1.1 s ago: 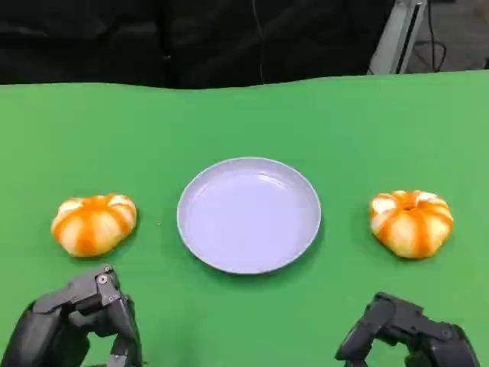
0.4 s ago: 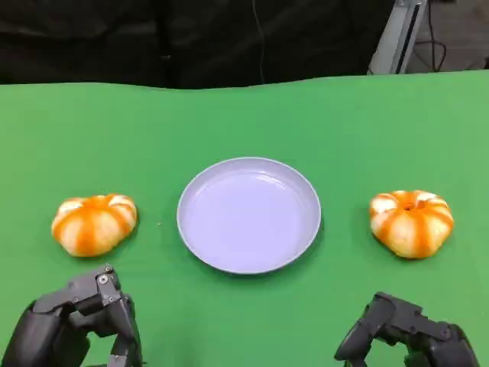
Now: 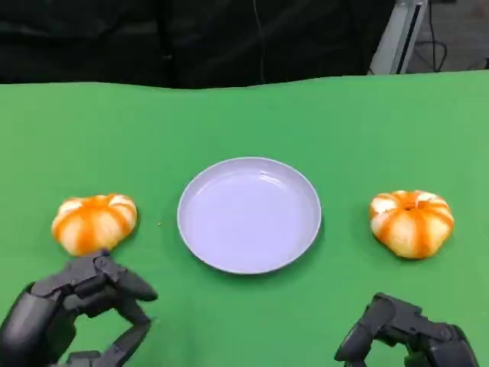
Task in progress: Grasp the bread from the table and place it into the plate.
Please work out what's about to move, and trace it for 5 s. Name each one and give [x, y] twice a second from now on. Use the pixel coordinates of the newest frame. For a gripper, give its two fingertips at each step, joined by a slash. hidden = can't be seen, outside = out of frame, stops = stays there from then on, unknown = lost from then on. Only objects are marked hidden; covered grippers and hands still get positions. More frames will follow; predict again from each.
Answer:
orange striped bread: [94, 224] [94, 224] [94, 224] [94, 224] [94, 224] [99, 221] [117, 208] [153, 171] [198, 175] [238, 192] [247, 218]
left gripper: [149, 323]/[157, 297] [145, 325]/[154, 229] [115, 281]/[134, 186] [113, 261]/[124, 181] [111, 251]/[123, 188] [109, 246]/[123, 203] [123, 235]/[139, 197] [158, 200]/[176, 162] [202, 204]/[222, 166] [237, 222]/[263, 177] [234, 244]/[269, 175]
right gripper: [357, 348]/[337, 358] [356, 348]/[335, 358] [356, 349]/[335, 358] [355, 349]/[334, 359] [354, 350]/[334, 360] [353, 355]/[332, 364] stops

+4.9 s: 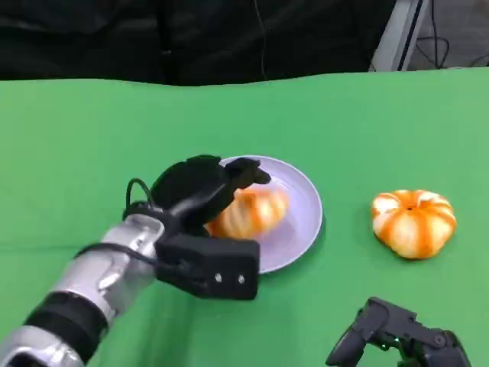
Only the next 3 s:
orange striped bread: [246, 215] [251, 232] stops
left gripper: [234, 246]/[270, 180] [237, 236]/[267, 155] [236, 236]/[267, 155] [198, 250]/[209, 182] [142, 302]/[171, 303] [137, 314]/[159, 334] [134, 321]/[152, 353]
right gripper: [350, 353]/[329, 363] [350, 352]/[329, 362] [350, 352]/[329, 362] [348, 352]/[325, 362] [350, 352]/[329, 362] [357, 349]/[336, 359] [361, 346]/[341, 356]

